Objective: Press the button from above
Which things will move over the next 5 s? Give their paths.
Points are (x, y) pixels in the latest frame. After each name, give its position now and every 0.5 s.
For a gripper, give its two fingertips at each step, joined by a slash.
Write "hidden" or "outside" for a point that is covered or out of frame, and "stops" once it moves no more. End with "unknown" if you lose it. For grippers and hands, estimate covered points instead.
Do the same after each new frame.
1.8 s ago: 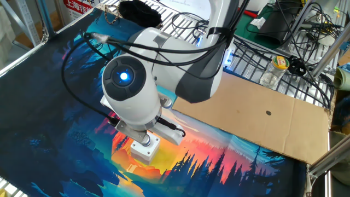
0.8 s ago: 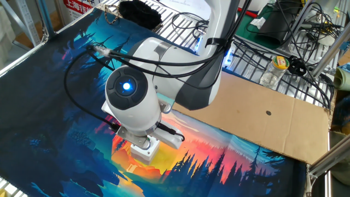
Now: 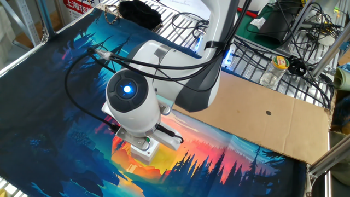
gripper: (150, 134)/(150, 134) (150, 134)/(150, 134) (150, 134)/(150, 134) (150, 134)/(150, 134) (150, 134)/(150, 134) (148, 136)/(148, 136) (146, 140)/(146, 140) (149, 139)/(149, 139) stops

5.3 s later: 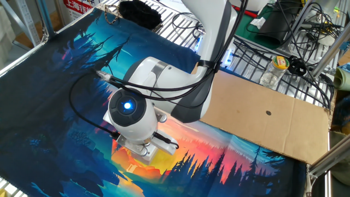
gripper: (148, 138)/(148, 138) (145, 138)/(145, 138) (146, 138)/(146, 138) (147, 137)/(147, 137) (146, 138)/(146, 138) (147, 140)/(147, 140) (146, 140)/(146, 140) (146, 141)/(146, 141) (147, 139)/(147, 139) (148, 138)/(148, 138) (150, 129)/(150, 129)

